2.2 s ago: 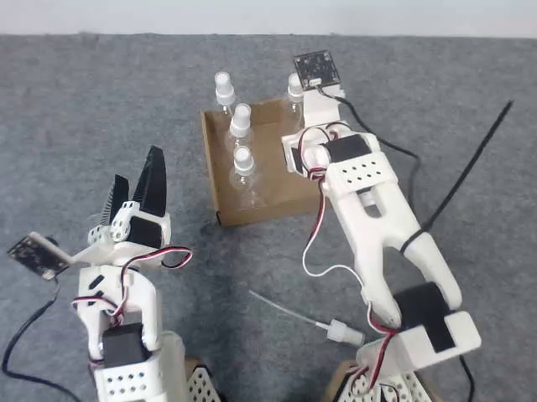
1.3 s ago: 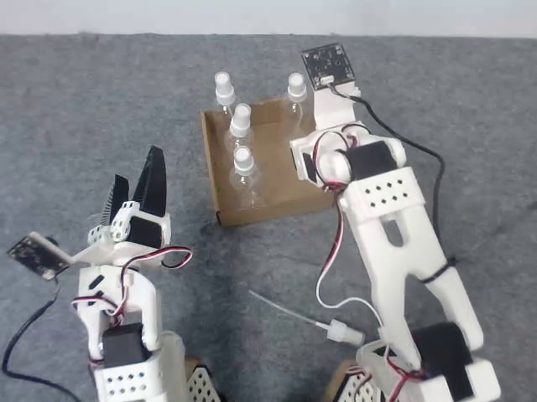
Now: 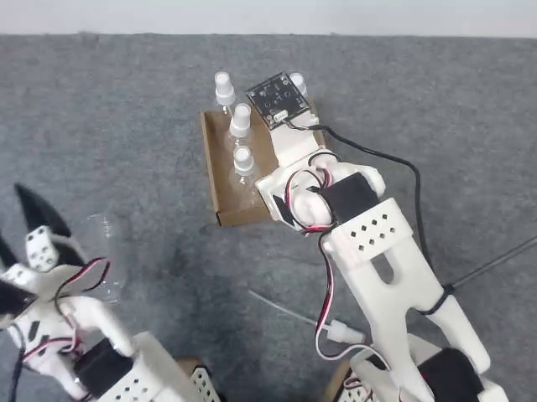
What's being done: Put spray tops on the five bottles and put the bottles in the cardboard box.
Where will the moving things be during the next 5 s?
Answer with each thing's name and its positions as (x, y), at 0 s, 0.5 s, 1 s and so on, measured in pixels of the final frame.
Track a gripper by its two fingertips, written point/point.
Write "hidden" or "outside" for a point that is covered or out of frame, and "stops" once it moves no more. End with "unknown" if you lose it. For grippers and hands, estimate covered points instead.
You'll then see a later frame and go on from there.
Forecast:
clear plastic bottle: (107, 257) (107, 257) (107, 257) (107, 257) (107, 257) (107, 257) (107, 257) (103, 255) (93, 245) (82, 235) (83, 226)
left gripper: (0, 234)/(17, 184) (25, 248)/(60, 222) (69, 258)/(105, 242) (68, 262)/(109, 248) (67, 266)/(114, 254) (72, 263)/(128, 255) (77, 260)/(133, 255) (81, 255)/(129, 257) (80, 241)/(117, 257) (71, 233)/(106, 253) (73, 222)/(106, 244)

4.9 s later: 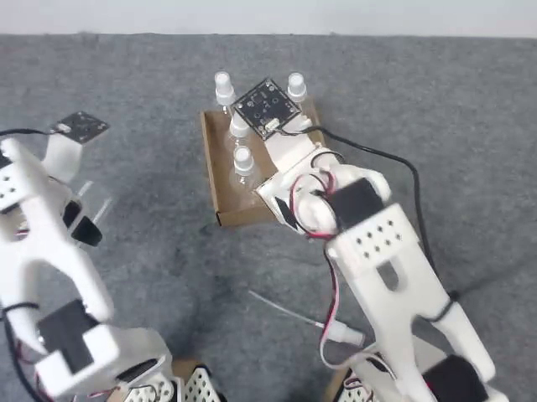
clear plastic bottle: (75, 225) (118, 227) (162, 229) (220, 242) (278, 256) (294, 256) hidden hidden (324, 286) stops
left gripper: (65, 222)/(99, 244) (108, 220)/(136, 243) (151, 218)/(173, 243) (210, 230)/(229, 258) (269, 242)/(284, 274) (285, 243)/(303, 275) (279, 238)/(309, 286) (265, 231)/(302, 274) (238, 222)/(280, 252) (206, 214)/(244, 231) (188, 207)/(217, 218)
right gripper: (274, 181)/(305, 159) (306, 186)/(337, 165) (338, 191)/(369, 171) (382, 217)/(415, 202) (425, 244)/(461, 233) (438, 247)/(475, 240) (440, 247)/(476, 240) (440, 247)/(476, 240) (440, 247)/(476, 240) (423, 249)/(461, 233) (396, 252)/(436, 223)

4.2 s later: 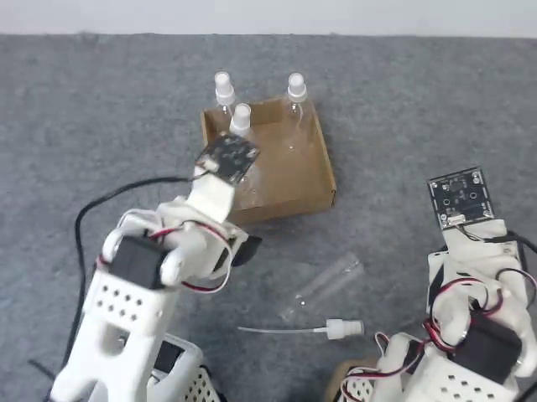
left gripper: (216, 218)/(261, 240) (199, 211)/(234, 226) (181, 204)/(206, 212) (164, 197)/(179, 199) (151, 194)/(166, 195) (146, 193)/(160, 193) stops
right gripper: (440, 247)/(476, 240) (412, 250)/(451, 229) (385, 253)/(426, 219) (357, 256)/(401, 209) (330, 280)/(366, 219) (319, 296)/(340, 232) (318, 306)/(322, 247) (319, 308)/(317, 255) (319, 302)/(327, 260) (320, 293)/(340, 264) (321, 287)/(348, 265)

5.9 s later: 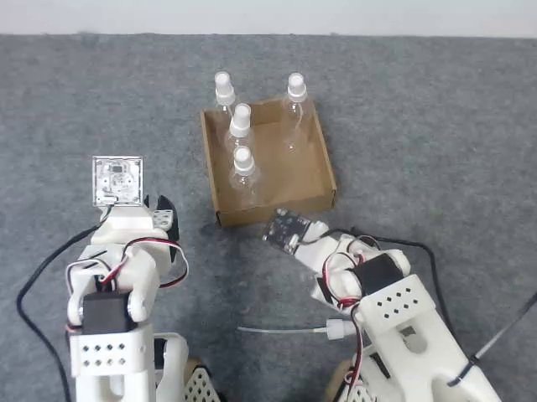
clear plastic bottle: hidden hidden hidden hidden hidden (333, 248) (357, 239) hidden hidden (461, 224) (475, 228)
left gripper: (148, 195)/(161, 196) (148, 195)/(161, 196) (148, 195)/(161, 196) (148, 195)/(161, 196) (149, 197)/(162, 198) (153, 197)/(166, 199) (176, 198)/(189, 201) (217, 210)/(230, 215) (250, 235)/(263, 245) (284, 260)/(296, 274) (315, 294)/(323, 313)
right gripper: (321, 283)/(352, 229) (322, 285)/(343, 228) (322, 284)/(337, 234) (318, 279)/(329, 247) (317, 270)/(336, 245) (322, 259)/(349, 241) (353, 246)/(385, 234) (395, 236)/(428, 233) (412, 226)/(447, 229) (430, 217)/(466, 224) (456, 213)/(488, 231)

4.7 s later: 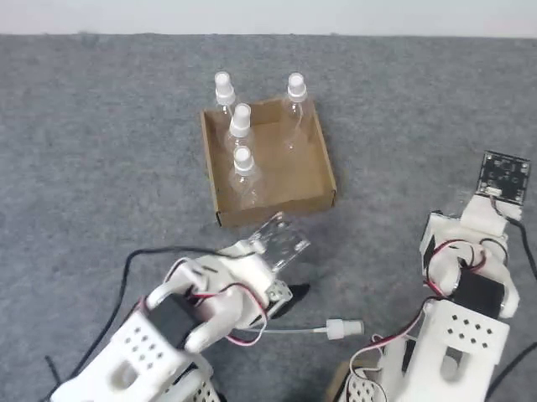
clear plastic bottle: (461, 224) (484, 230) (500, 233) stops
white spray top with tube: (320, 329) (320, 329) (320, 329) (320, 329) (320, 329) hidden hidden hidden (295, 308) hidden hidden
left gripper: (298, 270)/(310, 286) (322, 304)/(330, 326) (330, 313)/(337, 336) (333, 315)/(339, 338) (334, 318)/(339, 336) (335, 318)/(340, 334) (331, 313)/(336, 327) (322, 304)/(329, 317) (314, 295)/(322, 307) (310, 291)/(319, 303) (309, 289)/(318, 302)
right gripper: (437, 213)/(473, 223) (468, 214)/(497, 236) (489, 218)/(512, 243) stops

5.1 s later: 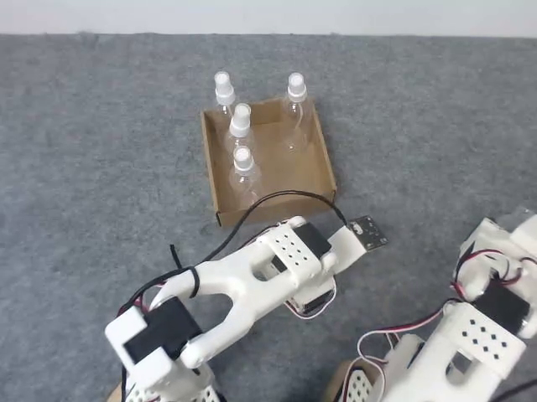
clear plastic bottle: (503, 234) (503, 234) (503, 234) (499, 233) (481, 227) (443, 217) (399, 210) (362, 210) (337, 218) (317, 233) (296, 247)
white spray top with tube: hidden hidden hidden hidden (290, 246) (288, 244) (284, 239) (272, 224) (247, 195) (218, 186) (190, 177)
left gripper: (309, 289)/(318, 302) (310, 287)/(319, 301) (309, 289)/(318, 302) (297, 278)/(307, 290) (290, 253)/(302, 266) (287, 235)/(301, 249) (284, 226)/(300, 241) (270, 211)/(290, 224) (237, 188)/(263, 195) (208, 179)/(235, 182) (178, 171)/(206, 169)
right gripper: (492, 219)/(514, 245) (492, 219)/(514, 245) (492, 219)/(514, 245) (487, 217)/(511, 243) (466, 209)/(496, 228) (423, 201)/(461, 211) (376, 201)/(418, 202) (340, 205)/(381, 201) (315, 215)/(354, 205) (293, 233)/(330, 217) (271, 250)/(305, 229)

